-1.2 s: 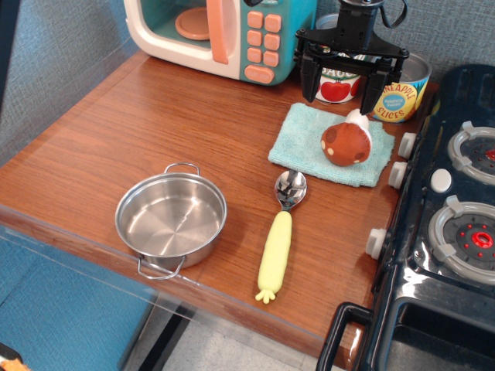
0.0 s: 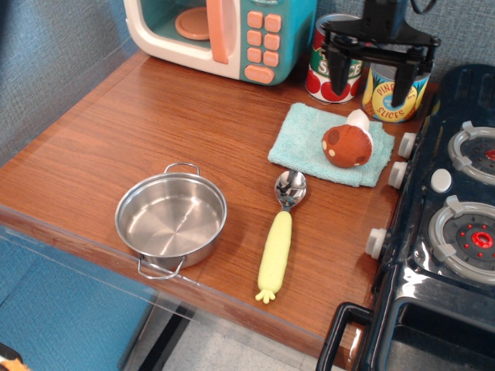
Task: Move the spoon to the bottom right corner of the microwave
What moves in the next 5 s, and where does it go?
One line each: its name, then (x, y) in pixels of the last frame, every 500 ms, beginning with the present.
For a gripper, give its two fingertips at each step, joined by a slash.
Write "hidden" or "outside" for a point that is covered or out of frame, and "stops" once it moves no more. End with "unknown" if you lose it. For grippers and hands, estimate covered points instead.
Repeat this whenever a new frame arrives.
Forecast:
spoon with yellow-green handle: (280, 235) (280, 235) (285, 237) (285, 234) (286, 232) (288, 234) (278, 225) (285, 226) (291, 224) (294, 175) (261, 139)
black robot gripper: (338, 94)/(397, 106) (270, 148)/(332, 168) (240, 219)/(298, 245) (227, 248)/(283, 278) (232, 245)/(272, 267) (249, 245)/(280, 261) (243, 235)/(292, 259) (263, 233)/(298, 251) (276, 230)/(301, 243) (281, 180)/(307, 191) (249, 143)/(273, 152)

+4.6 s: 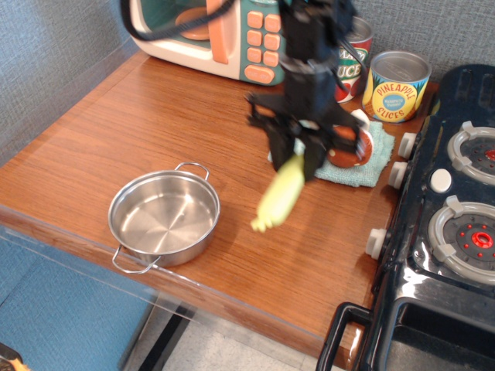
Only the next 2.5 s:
spoon with yellow-green handle: (295, 165) (253, 132) (239, 117) (238, 121) stops
black robot gripper: (282, 170)/(309, 180) (240, 136)/(264, 145) (227, 121)/(250, 128) (225, 123)/(249, 130) (214, 113)/(253, 125) (209, 104)/(256, 118)

